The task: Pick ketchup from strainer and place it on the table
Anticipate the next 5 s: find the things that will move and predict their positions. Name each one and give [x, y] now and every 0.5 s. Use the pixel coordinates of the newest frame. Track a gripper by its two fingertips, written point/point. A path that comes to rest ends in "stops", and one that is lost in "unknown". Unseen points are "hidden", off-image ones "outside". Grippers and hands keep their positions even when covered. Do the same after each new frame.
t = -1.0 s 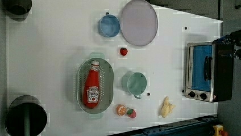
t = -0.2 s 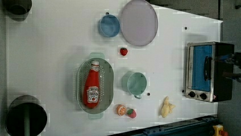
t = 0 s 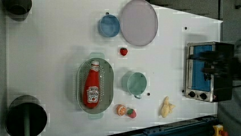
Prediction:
red plush ketchup bottle: [92, 86] [92, 86] [92, 86] [92, 86] [92, 86] [93, 85] [102, 77] [110, 69] [134, 58] [168, 46] [182, 49]
robot gripper: [189, 57]/[202, 70] [136, 74]/[146, 83] [105, 87]/[114, 92] [91, 96]/[103, 97] [84, 95]/[98, 95] [86, 92]/[99, 93] [93, 84]/[107, 86] [101, 75]/[116, 80] [124, 61]/[139, 68] [160, 46]/[173, 55] [175, 50]/[187, 57]

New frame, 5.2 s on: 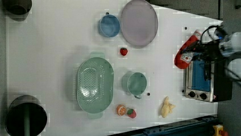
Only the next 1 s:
red plush ketchup bottle: [187, 51] [167, 61] [158, 71]
robot gripper: [181, 52]/[192, 58] [162, 62]/[171, 68] [159, 63]/[170, 70]

